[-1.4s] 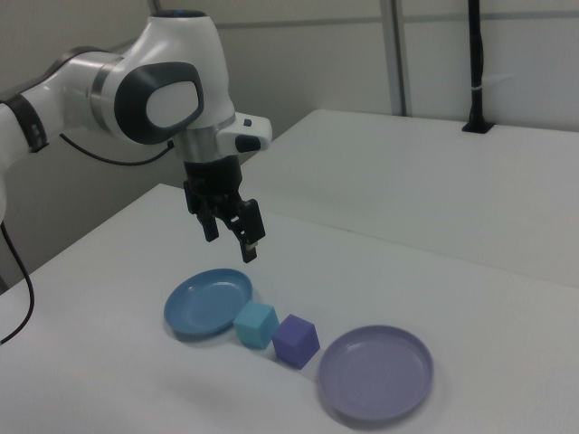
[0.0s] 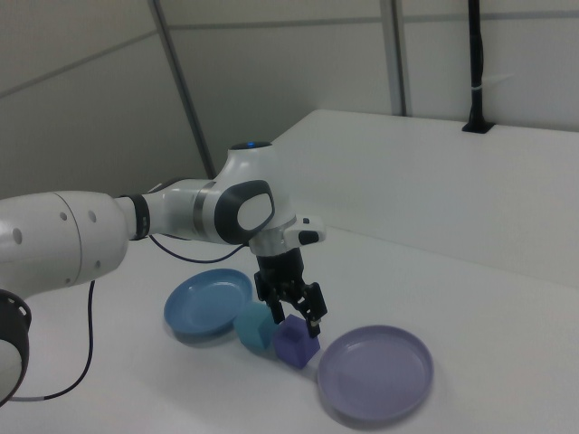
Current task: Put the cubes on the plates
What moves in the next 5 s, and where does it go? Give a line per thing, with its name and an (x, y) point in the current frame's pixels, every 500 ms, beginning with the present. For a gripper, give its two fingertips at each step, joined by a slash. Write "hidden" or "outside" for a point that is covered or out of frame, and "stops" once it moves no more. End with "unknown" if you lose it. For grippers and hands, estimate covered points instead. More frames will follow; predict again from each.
purple cube: (296, 342) (297, 342) (298, 342) (299, 343) (344, 347) (374, 353) (382, 361) (390, 369) (394, 374) stops
gripper: (315, 336)/(283, 323) (309, 341)/(279, 329) (311, 348)/(283, 337) (308, 349)/(289, 340) (343, 322)/(325, 309) (383, 368)/(362, 351) (385, 361)/(354, 337) (296, 305)/(267, 293) (273, 316)/(244, 305) (264, 320)/(236, 312) (273, 335)/(248, 328)

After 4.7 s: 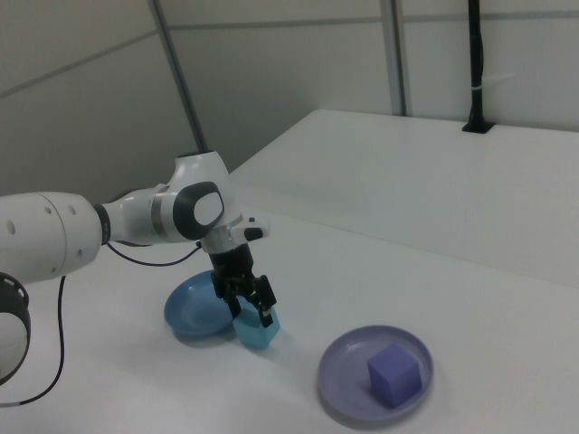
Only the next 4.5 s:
light blue cube: (256, 325) (252, 325) (238, 291) (202, 299) (202, 304) (209, 307) stops
gripper: (269, 326)/(241, 318) (267, 334)/(245, 328) (249, 303)/(233, 297) (210, 305)/(195, 299) (213, 308)/(191, 298) (210, 272)/(186, 264) (244, 271)/(212, 262) (265, 275)/(227, 260) stops

